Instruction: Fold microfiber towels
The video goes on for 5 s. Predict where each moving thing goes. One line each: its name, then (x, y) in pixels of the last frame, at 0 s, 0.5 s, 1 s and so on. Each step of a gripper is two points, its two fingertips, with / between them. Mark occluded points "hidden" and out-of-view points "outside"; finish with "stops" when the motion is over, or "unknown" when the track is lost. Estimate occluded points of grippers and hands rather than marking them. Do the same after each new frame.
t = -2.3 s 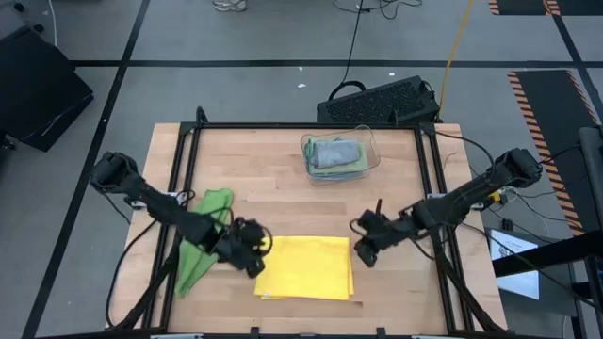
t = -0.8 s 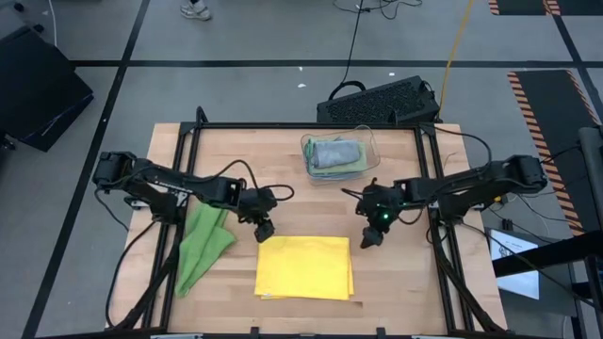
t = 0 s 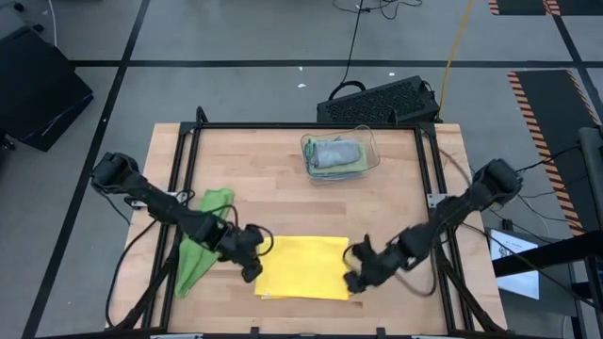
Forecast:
robot's left gripper: (255, 256)/(262, 267) (250, 264)/(255, 278) (250, 265)/(255, 278) (250, 265)/(255, 278) (251, 264)/(255, 278) (252, 262)/(255, 276) (249, 265)/(254, 278) (251, 266)/(256, 280) (248, 280)/(253, 293) (255, 285)/(255, 302) (263, 285)/(261, 302)
robot's right gripper: (349, 291)/(358, 287) (342, 307)/(352, 303) (338, 299)/(347, 297) (341, 299)/(350, 297) (341, 301)/(350, 299) (347, 296)/(348, 296) (339, 295)/(339, 295) (335, 292)/(335, 292) (355, 286)/(355, 286) (347, 290)/(347, 290) (339, 279)/(339, 279)

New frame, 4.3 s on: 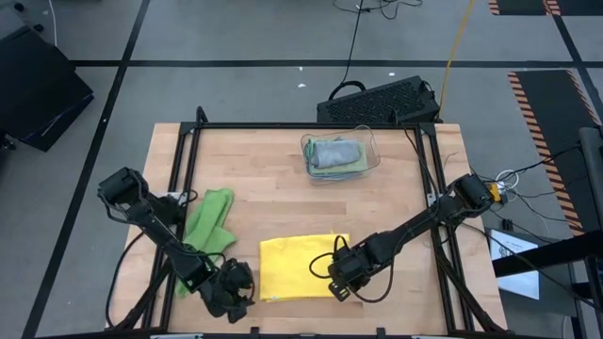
robot's left gripper: (250, 289)/(254, 304) (261, 289)/(259, 306) (264, 290)/(262, 307) (264, 293)/(264, 294) (260, 274)/(259, 275) (260, 244)/(260, 245) (257, 260)/(257, 261) (262, 272)/(262, 273) stops
robot's right gripper: (351, 289)/(351, 289) (342, 286)/(342, 286) (334, 272)/(334, 272) (333, 272)/(333, 272) (344, 252)/(344, 252) (350, 221)/(350, 221) (356, 242)/(356, 242) (339, 258)/(340, 257) (338, 275)/(344, 273) (335, 276)/(341, 275) (334, 274)/(339, 273)

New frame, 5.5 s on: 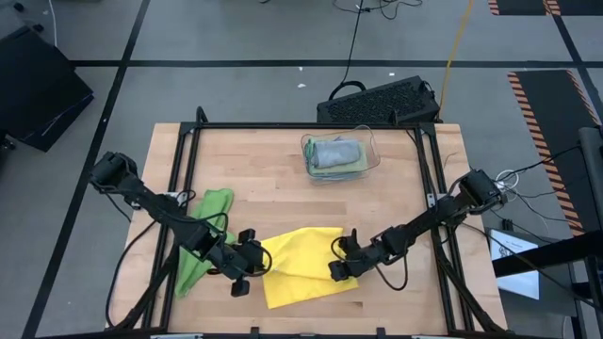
robot's right gripper: (331, 277)/(336, 276) (334, 272)/(335, 271) (326, 273)/(326, 273) (321, 268)/(329, 267) (330, 280)/(331, 268) (331, 283)/(330, 271) (330, 278)/(329, 268) (332, 278)/(332, 274) (331, 276)/(331, 275) (331, 281)/(331, 271) (333, 281)/(333, 275)

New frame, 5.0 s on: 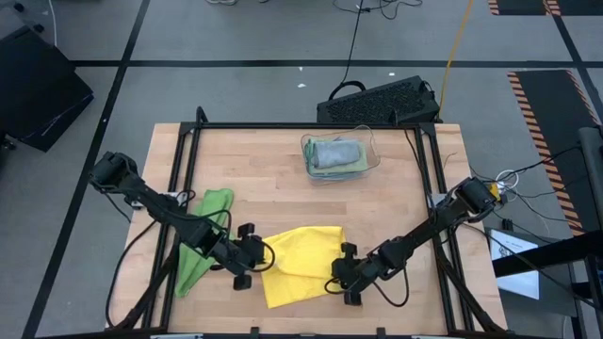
robot's left gripper: (265, 262)/(265, 263) (265, 262)/(265, 263) (265, 262)/(265, 263) (267, 267)/(267, 268) (266, 266)/(266, 266) (268, 244)/(268, 244) (268, 223)/(268, 224) (261, 234)/(262, 235) (263, 251)/(263, 252) (265, 256)/(265, 257) (265, 264)/(265, 265)
robot's right gripper: (333, 281)/(333, 275) (333, 279)/(333, 279) (328, 273)/(328, 273) (350, 269)/(350, 269) (355, 267)/(355, 267) (341, 233)/(341, 233) (334, 207)/(334, 207) (342, 225)/(342, 225) (345, 241)/(345, 241) (346, 255)/(346, 255) (350, 266)/(350, 266)

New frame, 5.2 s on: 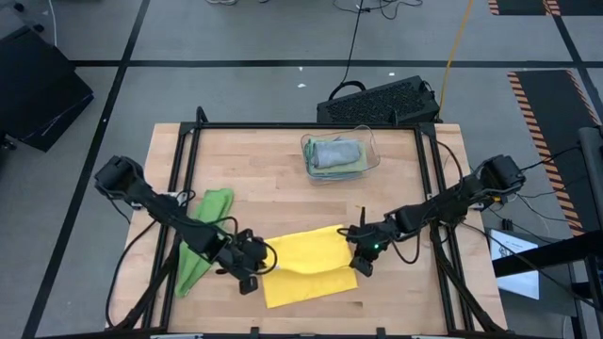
robot's left gripper: (265, 267)/(265, 267) (267, 270)/(268, 271) (267, 275)/(267, 275) (267, 274)/(267, 275) (267, 273)/(267, 275) (270, 272)/(271, 282) (262, 283)/(264, 294) (260, 291)/(264, 301) (266, 298)/(268, 306) (268, 297)/(270, 303) (271, 282)/(273, 290)
robot's right gripper: (350, 267)/(350, 267) (352, 274)/(352, 274) (353, 279)/(353, 279) (353, 283)/(353, 283) (354, 284)/(354, 284) (355, 291)/(357, 287) stops

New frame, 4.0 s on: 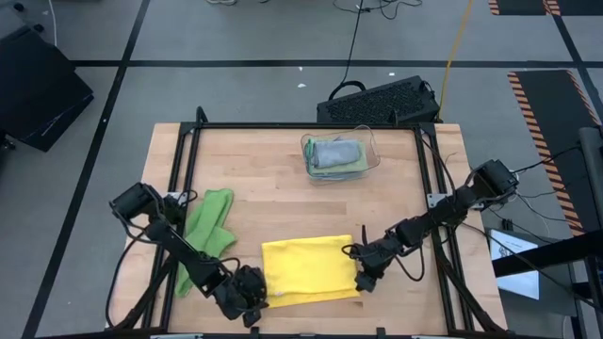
robot's left gripper: (266, 298)/(268, 306) (268, 297)/(270, 303) (271, 282)/(273, 290) (275, 269)/(277, 282) (272, 264)/(273, 278) (276, 266)/(277, 275) (276, 273)/(276, 273) (282, 259)/(282, 259) (287, 242)/(287, 242) (288, 239)/(289, 239) (286, 237)/(286, 237)
robot's right gripper: (356, 291)/(359, 287) (356, 293)/(359, 289) (356, 293)/(359, 289) (356, 292)/(359, 289) (354, 291)/(357, 288) (353, 290)/(356, 287) (357, 292)/(357, 287) (341, 281)/(342, 268) (323, 272)/(325, 261) (332, 279)/(332, 274) (342, 286)/(342, 284)

